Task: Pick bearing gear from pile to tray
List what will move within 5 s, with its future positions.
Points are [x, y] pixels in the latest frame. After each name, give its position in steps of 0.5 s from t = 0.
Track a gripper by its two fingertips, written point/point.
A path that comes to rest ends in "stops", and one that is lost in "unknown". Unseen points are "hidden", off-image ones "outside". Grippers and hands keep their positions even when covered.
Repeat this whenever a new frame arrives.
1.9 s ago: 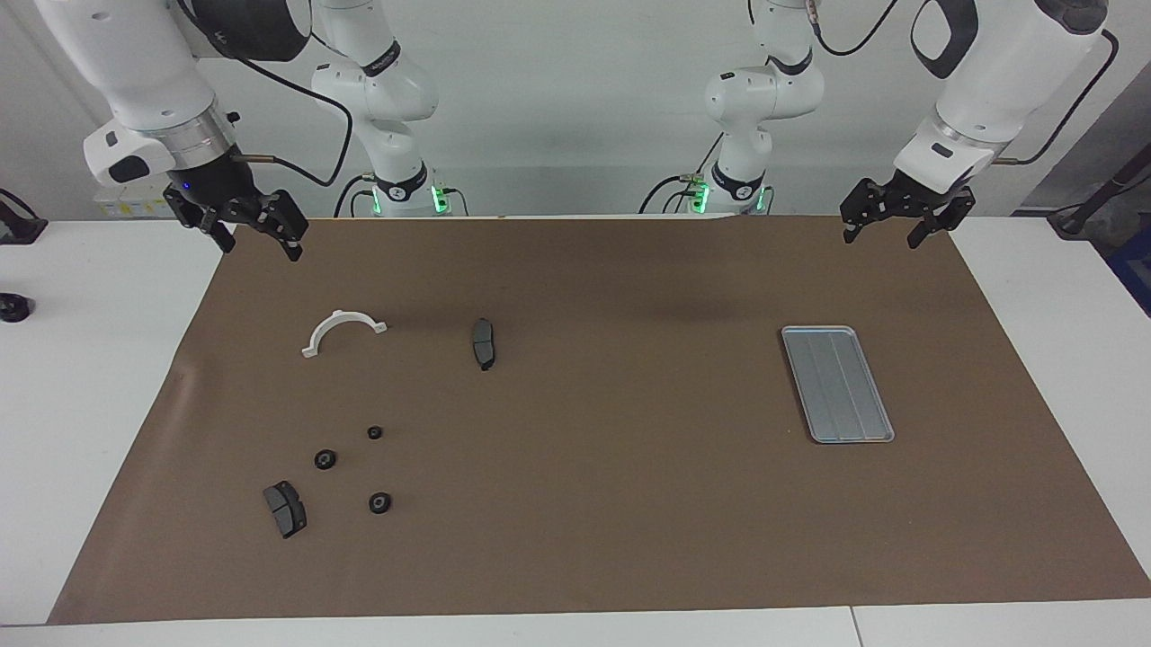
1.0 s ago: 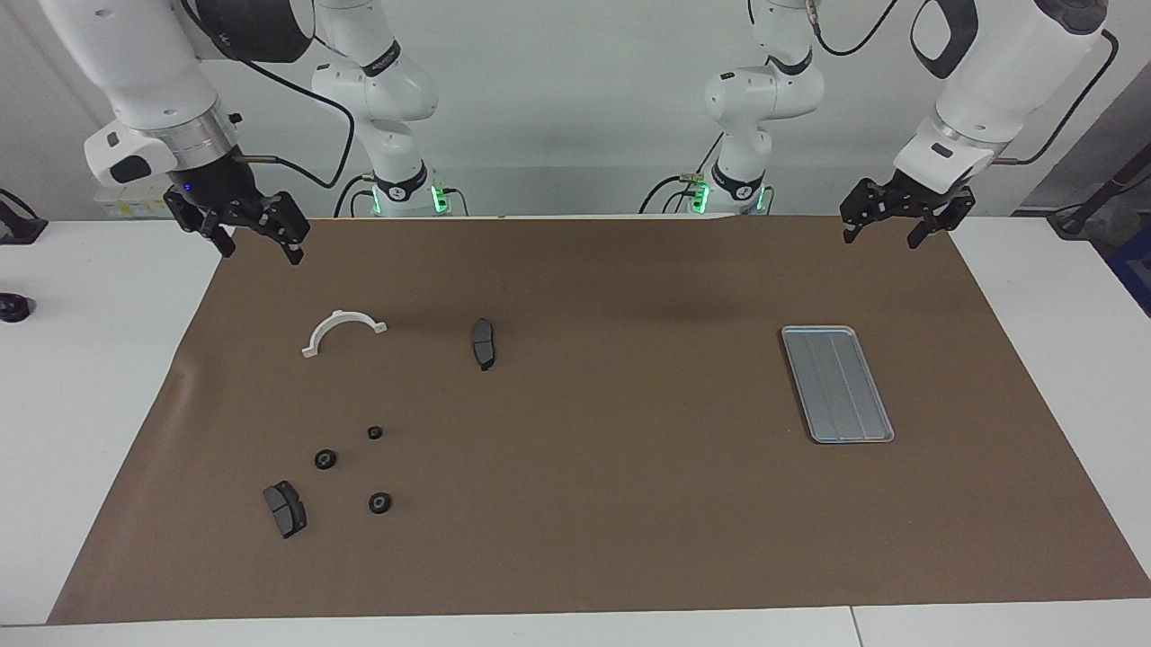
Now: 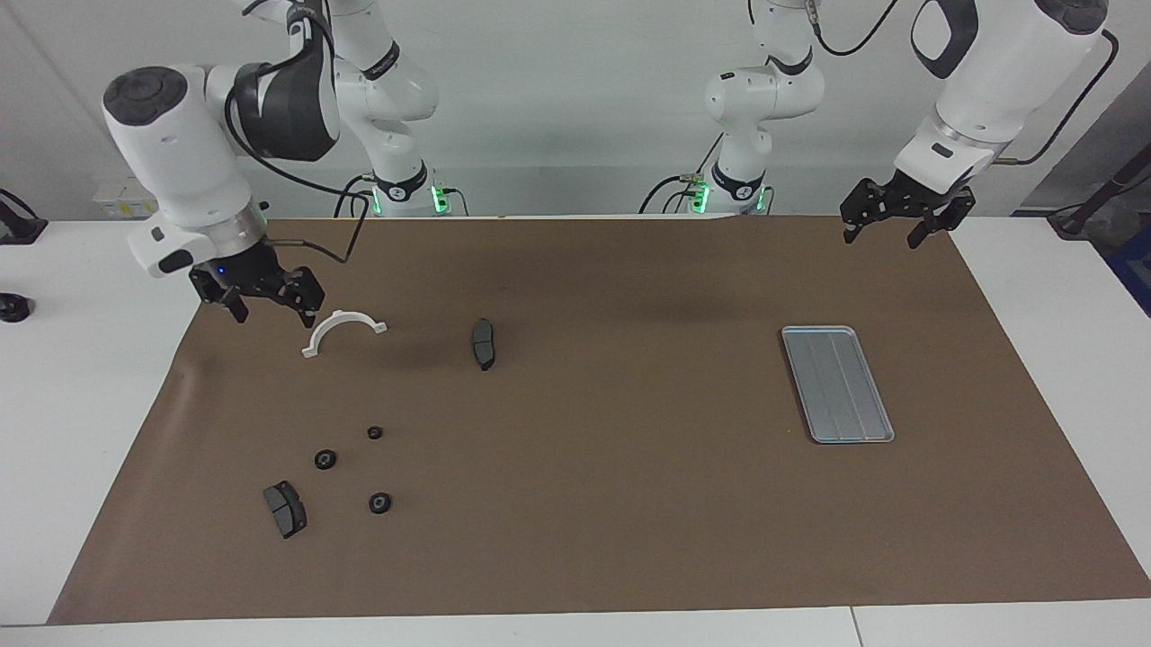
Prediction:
black bearing gear: [326, 460] [326, 460] [326, 460] [326, 460] [326, 460] [326, 460] [326, 460] [326, 460] [326, 460] [344, 461] [464, 440]
robot's right gripper: [245, 319]/[307, 324] [262, 394]/[321, 397] [276, 430]/[333, 430] [290, 443]/[346, 443] [298, 455]/[345, 454] [304, 456]/[345, 456] [307, 458]/[338, 458] [307, 462]/[330, 462] [309, 464]/[329, 464] [331, 463]/[352, 462] [459, 441]/[480, 437]

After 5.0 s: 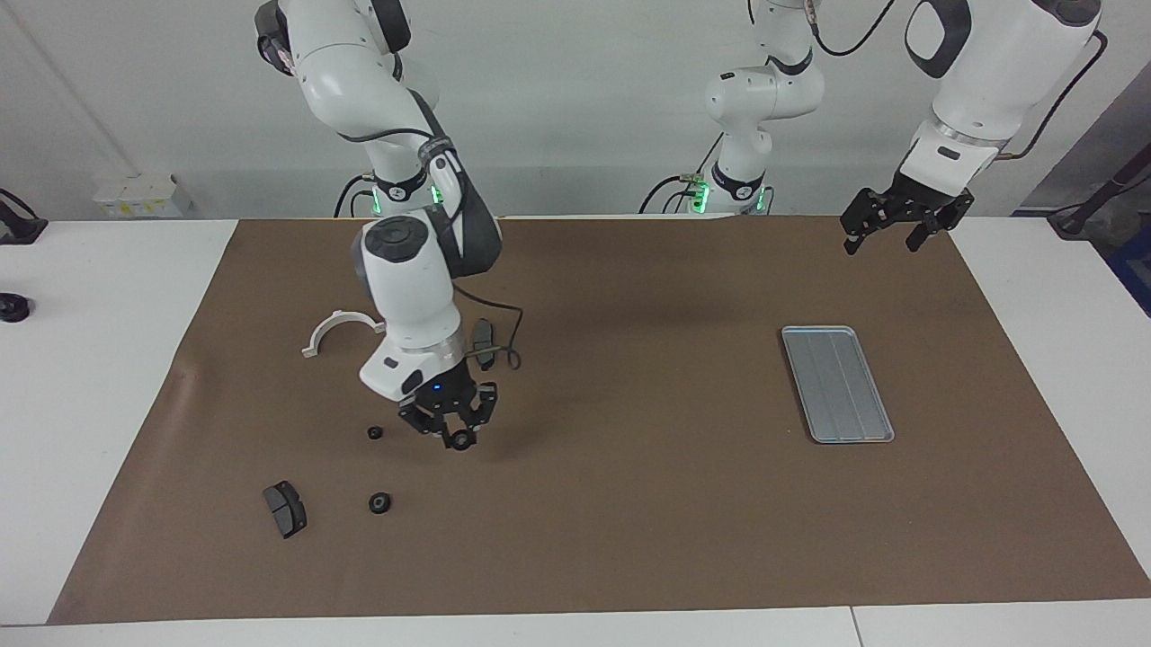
black bearing gear: [460, 440] [557, 420] [631, 400] [637, 394] [635, 400] [635, 403] [635, 403] [635, 403] [635, 403] [639, 406] [682, 400]
robot's left gripper: [854, 249]/[911, 246] [853, 257]/[909, 252] [822, 304]/[869, 291] [781, 355]/[825, 340] [777, 366]/[819, 350] [741, 388]/[782, 369] [663, 413]/[703, 390] [627, 406]/[665, 385] [611, 406]/[648, 387] [617, 405]/[642, 392] [649, 408]/[661, 401]
robot's right gripper: [453, 443]/[474, 439] [566, 418]/[586, 412] [627, 405]/[645, 398] [631, 401]/[648, 394] [632, 401]/[647, 395] [635, 398]/[648, 394] [495, 442]/[521, 436] [345, 468]/[373, 467] [337, 488]/[363, 487] [354, 510]/[378, 509] [362, 517]/[391, 515]

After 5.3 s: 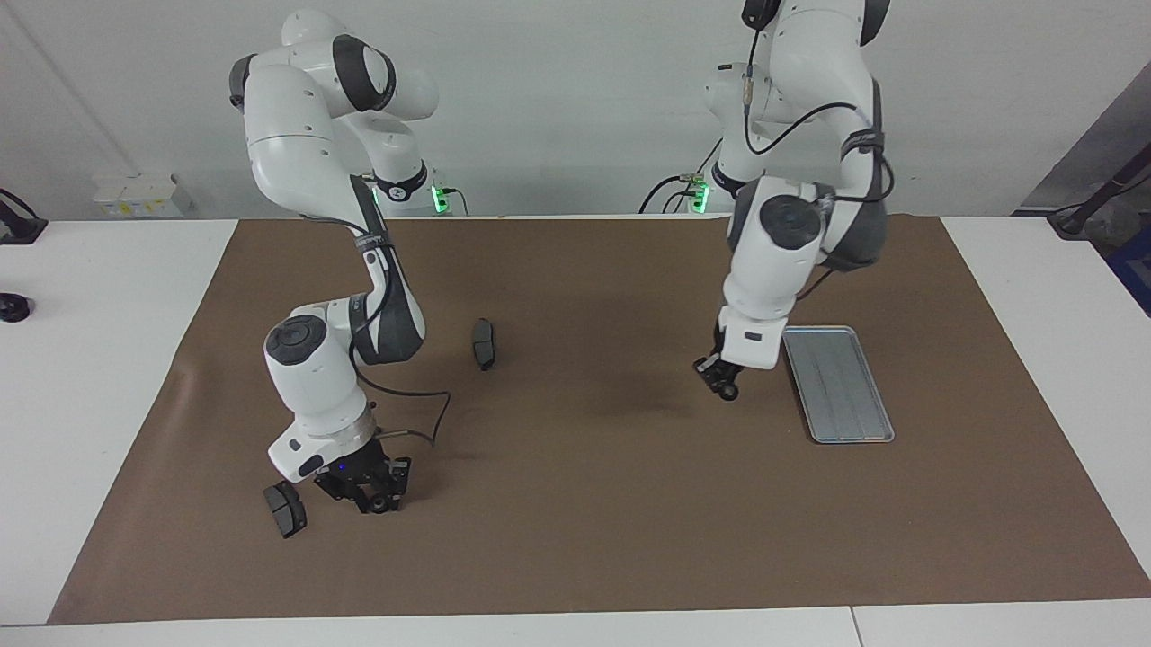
black bearing gear: [728, 392] [808, 369] [830, 366] [817, 365] stops
black bearing gear: [379, 503] [377, 504] [374, 505] [387, 505] [519, 479] [626, 424] [690, 385] [688, 384] [676, 404] stops
robot's left gripper: [720, 387]/[733, 380] [836, 361]/[848, 356] [817, 364]/[829, 360] [810, 361]/[833, 354] [837, 341]/[882, 326] [838, 331]/[886, 317] [816, 338]/[865, 325] [817, 339]/[865, 327] [817, 347]/[864, 334] [752, 379]/[795, 361] [666, 411]/[707, 391]
robot's right gripper: [364, 508]/[393, 506] [366, 500]/[389, 499] [364, 503]/[385, 502] [371, 504]/[392, 503] [510, 481]/[531, 476] [636, 426]/[656, 419] [687, 384]/[705, 376] [683, 383]/[701, 375] [671, 389]/[696, 380] [583, 429]/[622, 418] [389, 474]/[426, 467]

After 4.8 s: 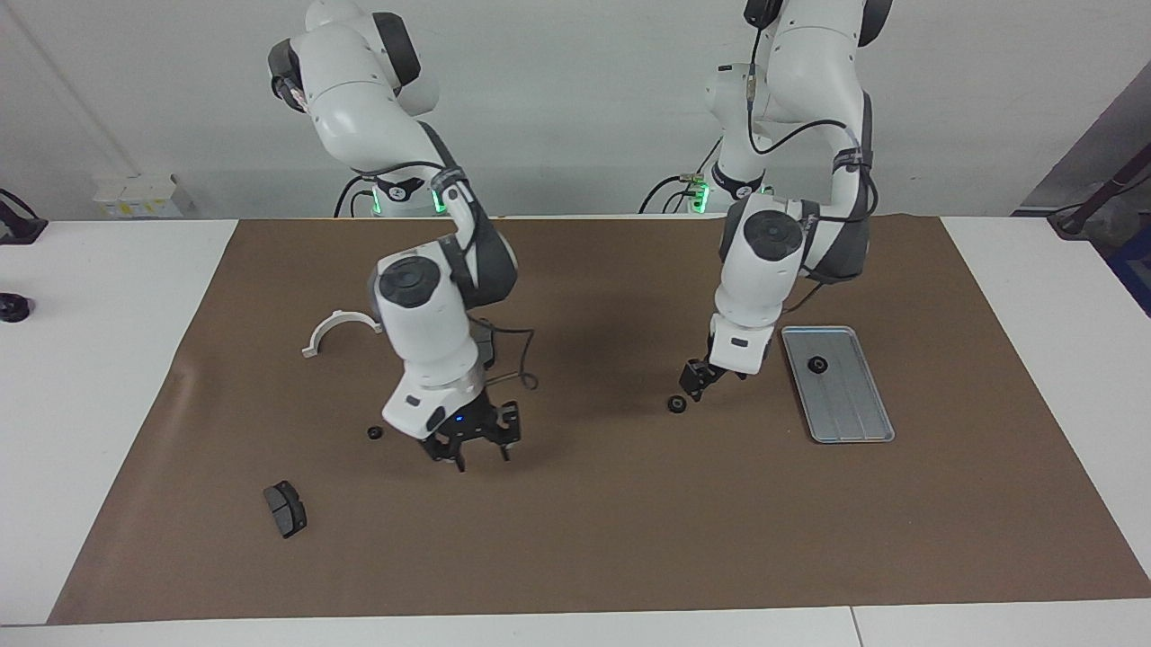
black bearing gear: [676, 404] [676, 404] [676, 404] [681, 406] [803, 367] [856, 354] [836, 345] stops
small black bearing gear: [374, 433] [374, 433] [374, 433] [374, 433] [374, 433] [374, 433] [374, 433] [374, 433] [374, 433] [376, 434] [427, 439]
robot's left gripper: [698, 399]/[740, 378] [655, 411]/[696, 392] [662, 411]/[686, 400] [671, 412]/[686, 405] [786, 377]/[801, 369] [860, 356]/[875, 350] [830, 347]/[844, 343] [825, 348]/[857, 341] [840, 346]/[886, 338] [845, 330]/[895, 321] [826, 302]/[882, 297]
robot's right gripper: [462, 467]/[503, 457] [343, 464]/[378, 459] [363, 440]/[397, 433] [369, 431]/[401, 425] [361, 428]/[394, 422] [353, 433]/[385, 427] [357, 436]/[384, 431] [361, 434]/[384, 430] [363, 434]/[382, 430] [365, 434]/[379, 431] [418, 443]/[432, 439]

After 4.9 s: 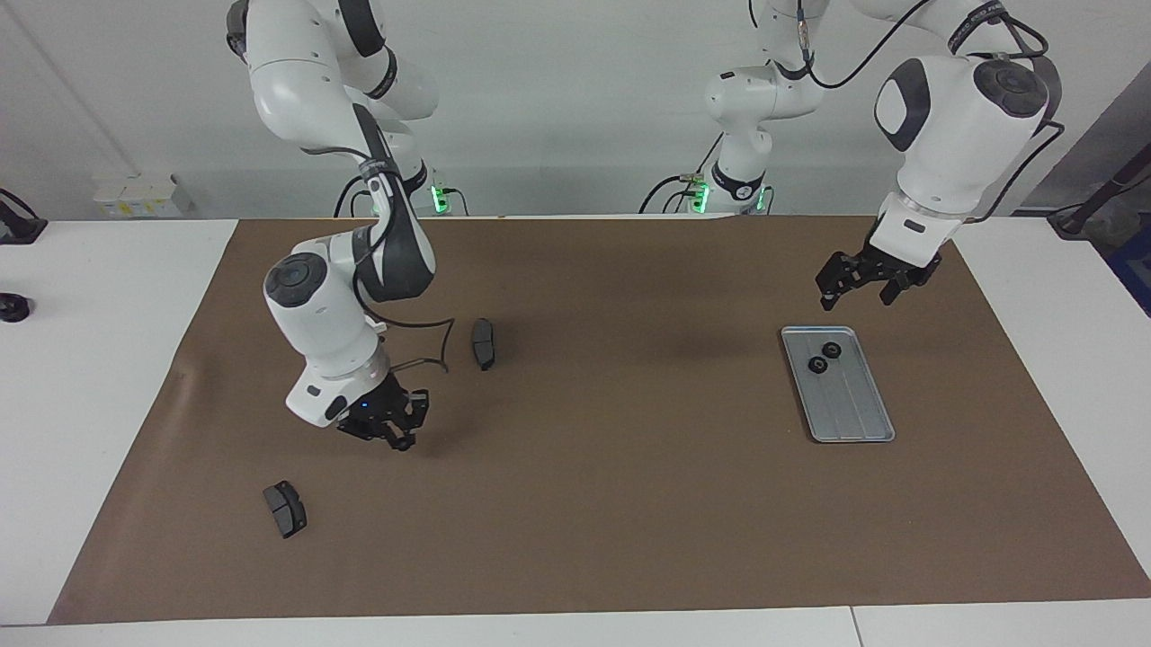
small black bearing gear: [403, 444] [535, 416] [628, 366] [655, 360] [655, 374] stops
robot's left gripper: [831, 307]/[885, 301] [808, 299]/[865, 294] [810, 302]/[865, 296] [807, 308]/[862, 302] [795, 336]/[844, 325] [710, 366]/[753, 349] [636, 392]/[676, 372] [634, 392]/[673, 372] [640, 391]/[671, 375] [651, 388]/[661, 382] [651, 388]/[661, 382]
robot's right gripper: [394, 444]/[408, 441] [525, 420]/[539, 414] [625, 368]/[636, 361] [654, 363]/[664, 356] [641, 374]/[662, 360] [540, 404]/[565, 392] [353, 418]/[384, 412] [278, 307]/[310, 305] [251, 244]/[284, 243] [172, 249]/[230, 249] [177, 255]/[246, 253]

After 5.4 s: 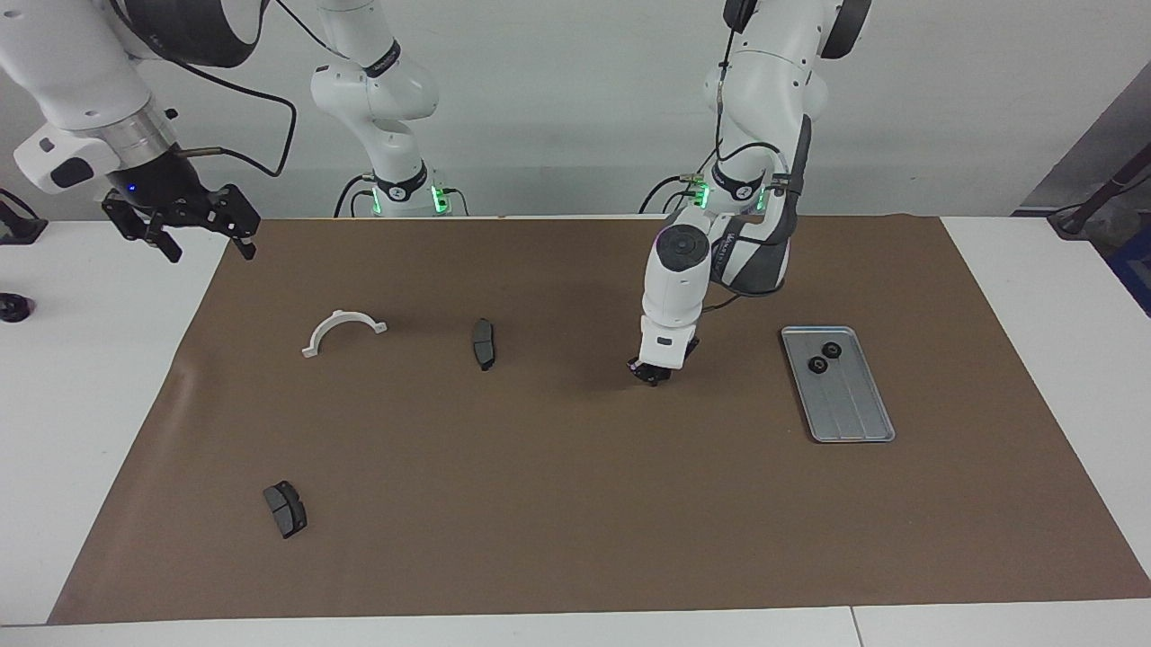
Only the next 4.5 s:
small black bearing gear: [655, 377] [687, 375] [793, 367] [843, 386] [829, 388] stops
robot's left gripper: [653, 384]/[663, 379] [669, 382]/[679, 376] [815, 367]/[827, 362] [843, 394]/[855, 391] [825, 399]/[854, 391] [855, 346]/[911, 342] [848, 301]/[906, 299] [866, 263]/[923, 260] [854, 256]/[912, 254] [852, 230]/[913, 232]

